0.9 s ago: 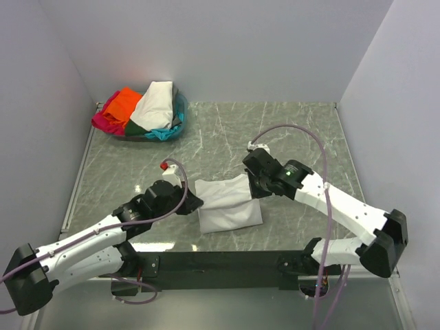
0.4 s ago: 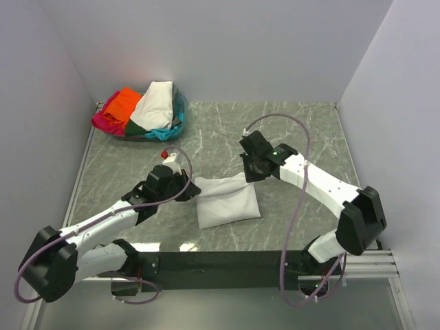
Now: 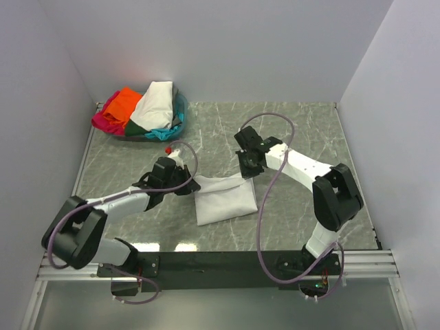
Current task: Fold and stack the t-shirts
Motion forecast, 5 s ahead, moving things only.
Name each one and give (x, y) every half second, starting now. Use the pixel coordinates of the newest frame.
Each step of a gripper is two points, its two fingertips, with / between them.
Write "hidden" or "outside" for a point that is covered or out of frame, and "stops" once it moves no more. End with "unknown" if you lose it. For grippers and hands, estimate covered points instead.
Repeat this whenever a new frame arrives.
folded white t-shirt: (225, 198) (226, 195) (227, 194) (228, 194) (230, 193) (231, 192) (232, 192) (233, 191) (234, 190) (236, 185) (257, 160)
robot's left gripper: (200, 187)/(200, 187) (199, 180)/(207, 179) (200, 164)/(217, 164) (217, 186)/(233, 187) (224, 184)/(240, 185) (225, 185)/(244, 188) (216, 194)/(235, 197) (219, 193)/(238, 197) (220, 192)/(239, 196) (219, 190)/(240, 195) (197, 178)/(219, 181)
robot's right gripper: (246, 177)/(246, 177) (248, 175)/(248, 175) (251, 169)/(263, 169) (240, 196)/(251, 195) (246, 211)/(257, 210) (248, 193)/(263, 195) (251, 198)/(263, 202) (247, 194)/(258, 198) (242, 191)/(251, 195) (246, 191)/(246, 191) (265, 157)/(265, 157)

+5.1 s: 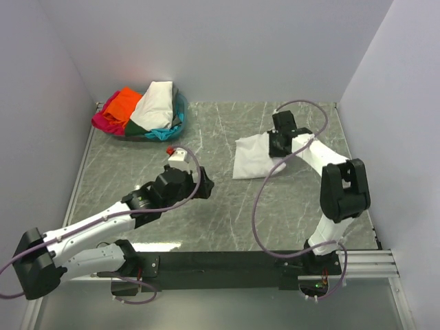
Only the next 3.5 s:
folded white t-shirt: (260, 156) (294, 147) (321, 141) (324, 139) stops
robot's left gripper: (191, 181)/(213, 183) (182, 185)/(203, 186) (178, 190)/(200, 190) (177, 192)/(199, 192) (173, 189)/(196, 188) (170, 185)/(193, 185) (167, 183)/(190, 182) (165, 182)/(188, 181)
robot's right gripper: (273, 156)/(273, 156) (306, 144)/(306, 144) (331, 137)/(331, 137) (328, 132)/(343, 129) (320, 122)/(337, 121) (264, 160)/(281, 160) (258, 183)/(273, 182) (258, 183)/(273, 182)

